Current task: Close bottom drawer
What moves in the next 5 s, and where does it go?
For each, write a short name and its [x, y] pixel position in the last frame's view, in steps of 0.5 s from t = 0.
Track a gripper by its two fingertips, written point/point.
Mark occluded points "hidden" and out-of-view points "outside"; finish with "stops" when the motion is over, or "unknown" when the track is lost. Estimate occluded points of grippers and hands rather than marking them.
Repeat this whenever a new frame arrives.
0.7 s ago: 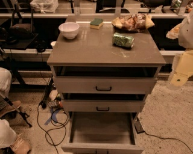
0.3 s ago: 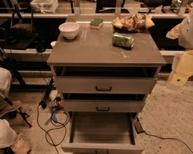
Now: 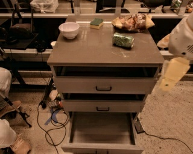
robot gripper with yellow fingers: [162, 94]/[160, 85] [127, 110]/[125, 102] [114, 116]/[113, 109] [113, 117]/[112, 110] [112, 122]/[112, 117] [111, 131]/[111, 126] [111, 139]/[110, 134] [112, 143]/[112, 139] [116, 151]/[116, 147] [119, 153]/[119, 152] [122, 153]/[122, 153]

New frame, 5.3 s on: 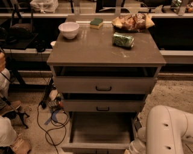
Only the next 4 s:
gray drawer with black handle: [102, 134] [102, 127] [102, 127] [102, 122] [102, 121] [102, 119] [102, 116] [102, 115] [102, 113]
robot gripper with yellow fingers: [122, 153]/[122, 153] [123, 152]/[123, 149] [121, 148]/[121, 144] [118, 140]/[118, 136] [118, 137]/[118, 134] [115, 133]/[116, 130] [114, 130]/[114, 127] [113, 126]/[114, 123] [112, 122]/[113, 120]

